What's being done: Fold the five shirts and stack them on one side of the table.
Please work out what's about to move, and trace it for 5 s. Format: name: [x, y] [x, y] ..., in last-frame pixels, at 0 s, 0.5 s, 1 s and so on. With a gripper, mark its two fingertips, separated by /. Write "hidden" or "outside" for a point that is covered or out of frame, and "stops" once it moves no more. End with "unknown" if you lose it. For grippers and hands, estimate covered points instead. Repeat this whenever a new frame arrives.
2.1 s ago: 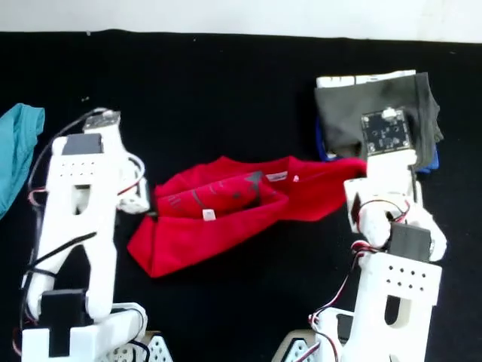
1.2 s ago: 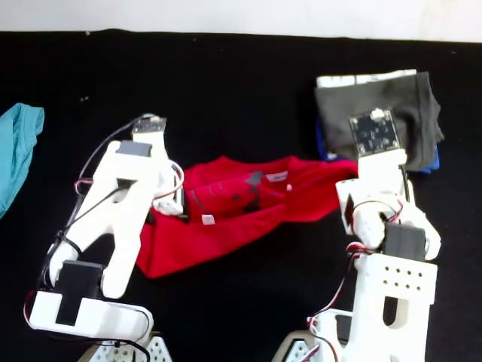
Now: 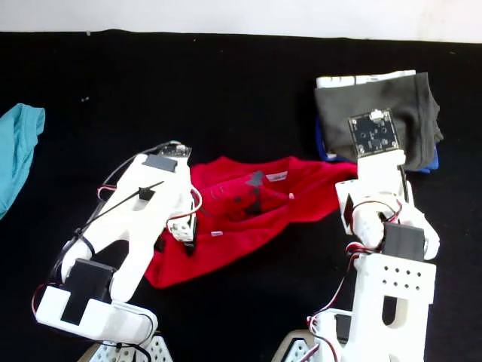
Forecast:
red printed shirt: [237, 210] [235, 209] [231, 192] [235, 165] [249, 154] [259, 156] [255, 199] [237, 187] [193, 157] [199, 169] [207, 183]
left gripper: [190, 254]/[159, 251] [182, 243]/[161, 241] [155, 204]/[148, 204] [114, 150]/[105, 152] [75, 144]/[62, 149] [42, 148]/[25, 156] [37, 182]/[20, 189] [46, 155]/[32, 162] [71, 115]/[64, 118] [79, 133]/[73, 135] [88, 175]/[81, 177]
right gripper: [357, 177]/[364, 177] [355, 180]/[363, 180] [361, 156]/[369, 156] [387, 99]/[397, 99] [425, 59]/[439, 61] [458, 54]/[475, 57] [459, 141]/[475, 142] [403, 49]/[422, 47] [303, 33]/[311, 32] [289, 72]/[296, 70] [298, 128]/[306, 126]

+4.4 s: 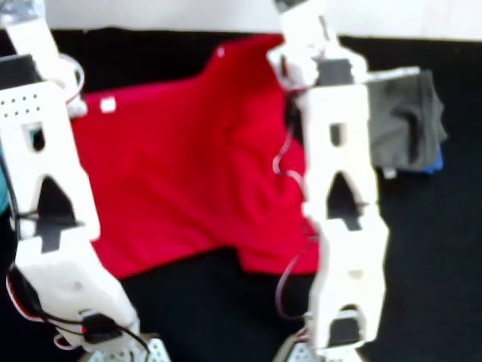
red printed shirt: [197, 166] [206, 180] [214, 195] [222, 210] [218, 213] [213, 216] [208, 209] [203, 194] stops
left gripper: [78, 124]/[71, 127] [87, 167]/[79, 169] [96, 209]/[88, 211] [105, 252]/[96, 253] [104, 234]/[96, 236] [104, 217]/[96, 218] [94, 196]/[86, 198] [83, 172]/[75, 174] [82, 179]/[65, 183] [88, 199]/[72, 203] [94, 219]/[82, 222]
right gripper: [287, 60]/[294, 59] [296, 116]/[304, 115] [306, 172]/[314, 171] [315, 228]/[324, 227] [297, 206]/[306, 204] [280, 184]/[288, 182] [274, 164]/[281, 161] [278, 141]/[286, 139] [285, 126]/[303, 122] [283, 155]/[303, 150] [280, 196]/[299, 188]

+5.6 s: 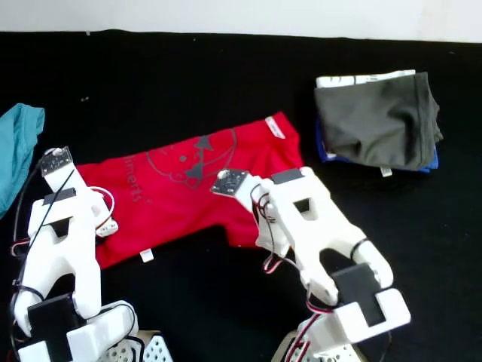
red printed shirt: [202, 191] [202, 191] [191, 183] [185, 179] stops
left gripper: [102, 243]/[94, 245] [102, 243]/[94, 245] [102, 243]/[94, 245] [102, 243]/[94, 245] [102, 243]/[94, 245] [102, 243]/[94, 245] [102, 243]/[94, 245] [102, 243]/[94, 245] [102, 243]/[94, 245] [100, 240]/[92, 243] [97, 231]/[84, 238]
right gripper: [276, 244]/[293, 233] [282, 228]/[289, 225] [285, 186]/[292, 183] [273, 152]/[280, 149] [281, 128]/[291, 125] [276, 162]/[290, 154] [233, 189]/[249, 179] [225, 167]/[236, 162] [250, 162]/[259, 157] [294, 155]/[302, 152] [307, 145]/[314, 143]

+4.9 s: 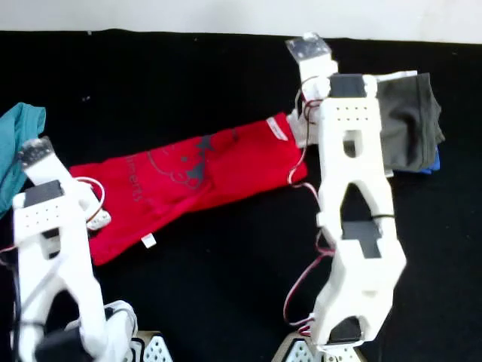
red printed shirt: [185, 180] [185, 180] [185, 180] [177, 184] [145, 196] [159, 186] [181, 177] [203, 172] [205, 177] [206, 183] [206, 183]
left gripper: [96, 234]/[87, 238] [101, 216]/[72, 236] [103, 212]/[77, 226] [90, 212]/[76, 216] [45, 210]/[38, 214] [109, 171]/[102, 173] [184, 159]/[171, 157] [247, 156]/[227, 151] [235, 154]/[221, 150] [222, 152]/[214, 149] [218, 148]/[209, 145]
right gripper: [307, 145]/[315, 143] [307, 146]/[315, 143] [317, 151]/[325, 149] [316, 176]/[325, 174] [310, 209]/[318, 207] [330, 252]/[337, 251] [337, 267]/[345, 268] stops

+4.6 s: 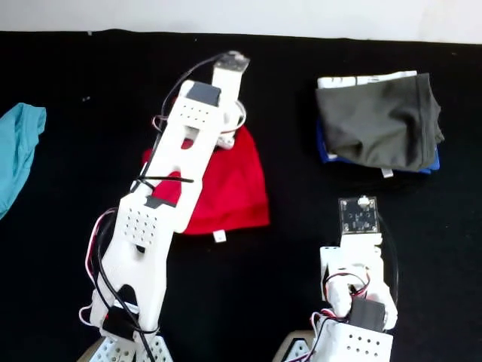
left gripper: [221, 152]/[213, 149] [217, 147]/[208, 145] [214, 142]/[203, 140] [202, 141]/[191, 139] [165, 151]/[157, 150] [201, 140]/[194, 138] [229, 144]/[221, 141] [236, 146]/[229, 144] [251, 169]/[239, 162] [265, 200]/[246, 187] [266, 207]/[247, 193]

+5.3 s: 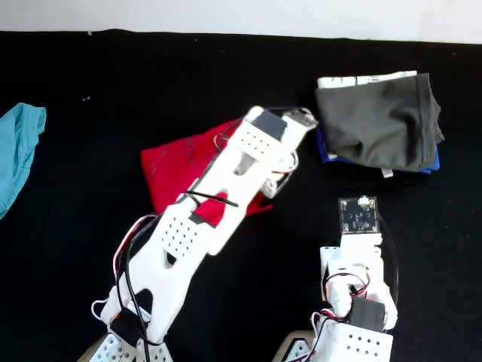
left gripper: [265, 204]/[245, 189] [256, 201]/[234, 186] [253, 204]/[230, 186] [252, 202]/[235, 189] [260, 198]/[252, 192] [272, 206]/[259, 195] [258, 205]/[236, 187] [234, 198]/[212, 183] [212, 215]/[195, 205] [191, 233]/[179, 228] [164, 245]/[154, 243]
right gripper: [338, 267]/[346, 268] [338, 267]/[346, 268] [338, 267]/[346, 268] [338, 267]/[346, 268] [338, 267]/[346, 268] [338, 267]/[346, 268] [338, 267]/[346, 268] [338, 267]/[346, 268] [338, 267]/[346, 268] [338, 267]/[346, 268] [316, 240]/[323, 240]

